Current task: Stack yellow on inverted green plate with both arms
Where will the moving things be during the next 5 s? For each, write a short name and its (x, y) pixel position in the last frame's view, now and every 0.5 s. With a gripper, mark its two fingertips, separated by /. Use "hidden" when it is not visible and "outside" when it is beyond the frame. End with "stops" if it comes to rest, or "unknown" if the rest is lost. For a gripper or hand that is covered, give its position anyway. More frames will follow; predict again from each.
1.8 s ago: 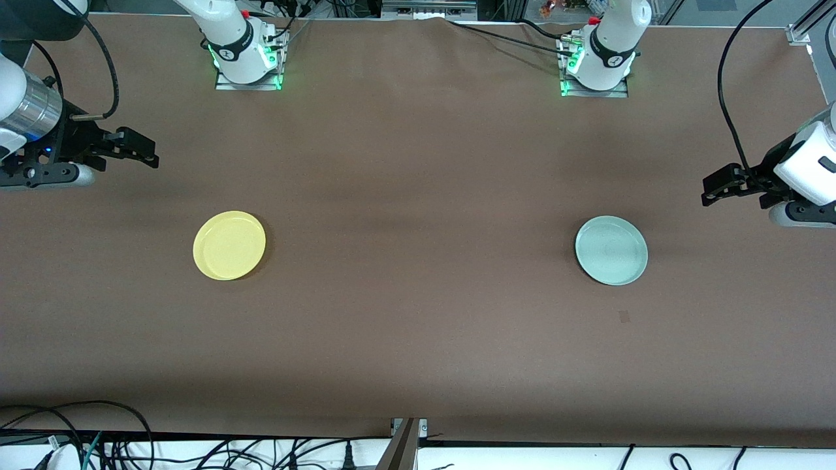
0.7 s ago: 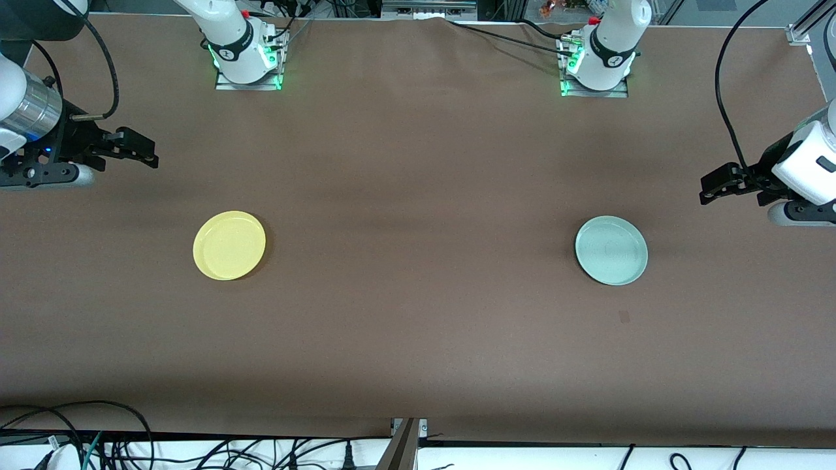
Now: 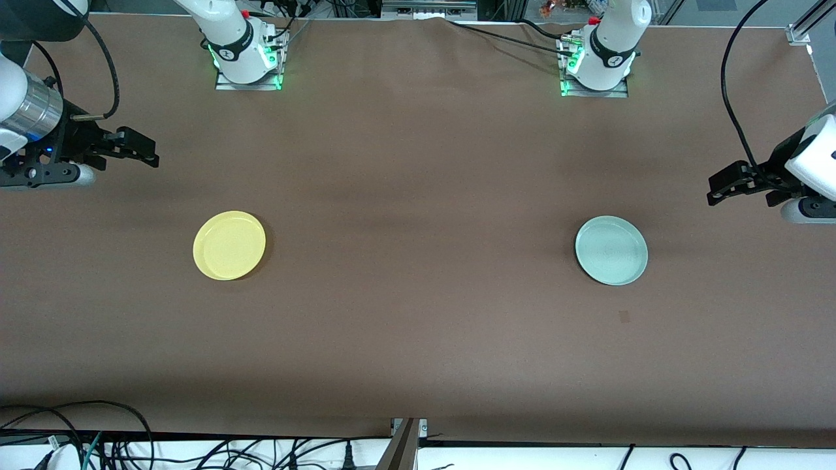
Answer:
robot's left gripper: (712, 200)/(766, 200) (722, 201)/(777, 200) (732, 202)/(787, 200) (738, 202)/(790, 199) (737, 200)/(786, 196) (708, 210)/(753, 207) (674, 223)/(719, 222) (670, 239)/(711, 236) (658, 242)/(694, 244) (647, 238)/(681, 240) (632, 241)/(665, 243)

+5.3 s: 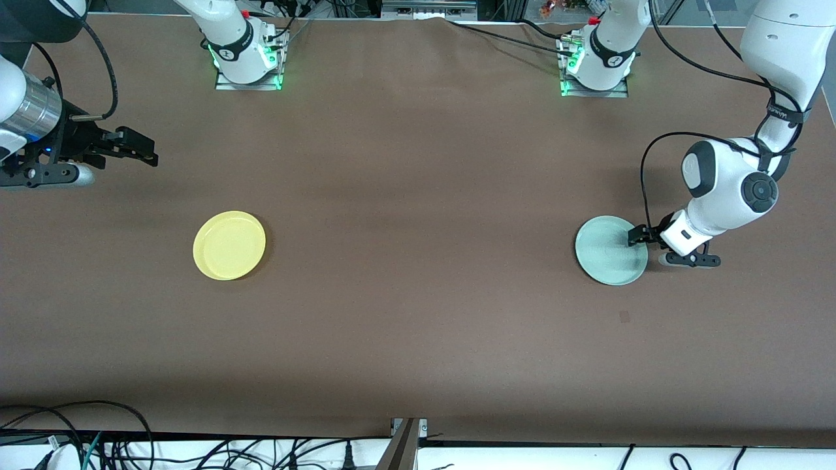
pale green plate: (611, 251) (610, 248) (609, 246) (613, 251) (603, 251) (568, 243) (532, 236) (490, 230) (447, 225) (422, 222) (410, 216)
robot's left gripper: (630, 243)/(660, 246) (639, 246)/(646, 246) (642, 246)/(643, 246) (646, 248)/(647, 248) (665, 266)/(666, 266) (629, 245)/(630, 245) (555, 214)/(556, 214) (497, 210)/(498, 209) (453, 203)/(453, 203) (425, 201)/(425, 200) (414, 194)/(414, 194)

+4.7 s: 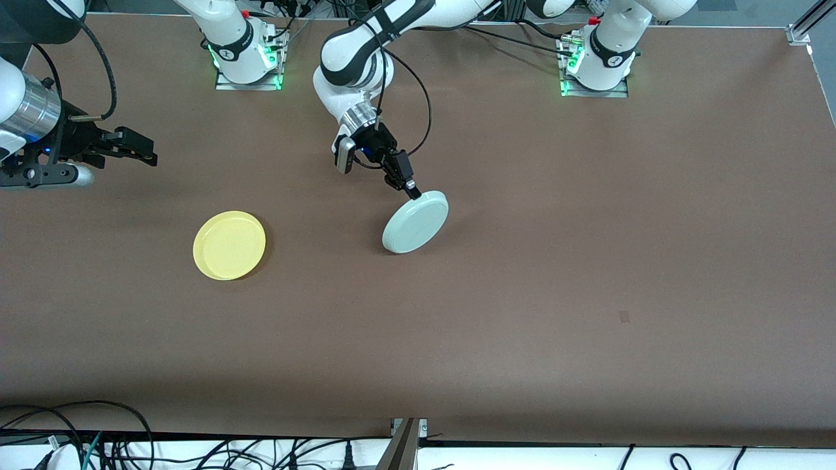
pale green plate: (415, 222) (408, 213) (401, 204) (392, 199) (383, 202) (383, 211) (383, 219) stops
robot's left gripper: (419, 199)/(420, 198) (413, 194)/(413, 193) (400, 180)/(401, 176) (383, 167)/(394, 154) (361, 183)/(383, 177) (338, 196)/(367, 198) (339, 197)/(371, 198) (349, 217)/(384, 212) (361, 240)/(396, 226) (416, 251)/(449, 227) (503, 226)/(543, 204)
robot's right gripper: (105, 164)/(153, 161) (105, 164)/(153, 161) (105, 164)/(153, 161) (105, 164)/(153, 161) (105, 164)/(153, 161) (105, 164)/(153, 161) (106, 164)/(153, 162) (105, 164)/(153, 162) (104, 164)/(152, 162) (105, 164)/(153, 162) (138, 182)/(186, 177)

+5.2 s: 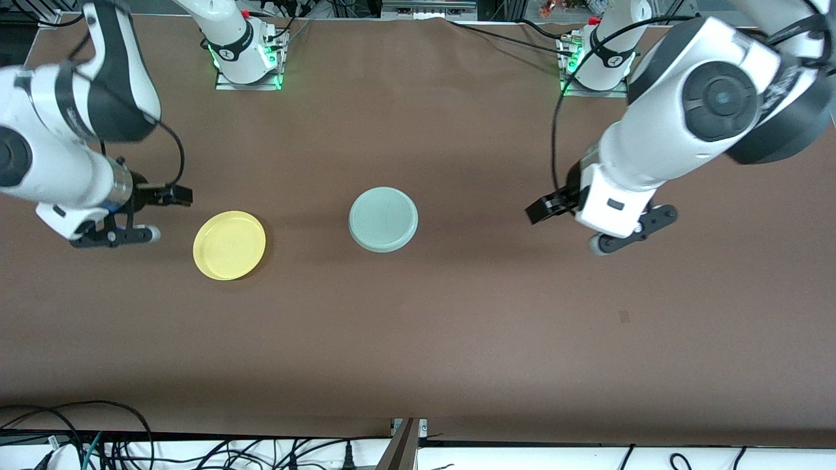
yellow plate: (230, 245) (230, 245) (230, 245) (229, 245) (251, 236) (320, 218) (375, 209) stops
robot's left gripper: (536, 215)/(579, 196) (611, 170)/(664, 156) (658, 134)/(716, 120) (699, 155)/(754, 147) (700, 179)/(751, 171) (691, 178)/(744, 170) (688, 167)/(739, 159) (692, 165)/(744, 160) (697, 165)/(750, 165) (703, 168)/(756, 169) (696, 176)/(750, 177)
robot's right gripper: (141, 205)/(186, 202) (159, 231)/(194, 229) (185, 242)/(205, 243) (195, 242)/(196, 242) (205, 234)/(206, 234) (285, 218)/(285, 218) (342, 210)/(343, 209) (344, 210)/(344, 210) (340, 211)/(349, 209) (277, 222)/(313, 214) (174, 207)/(221, 205)

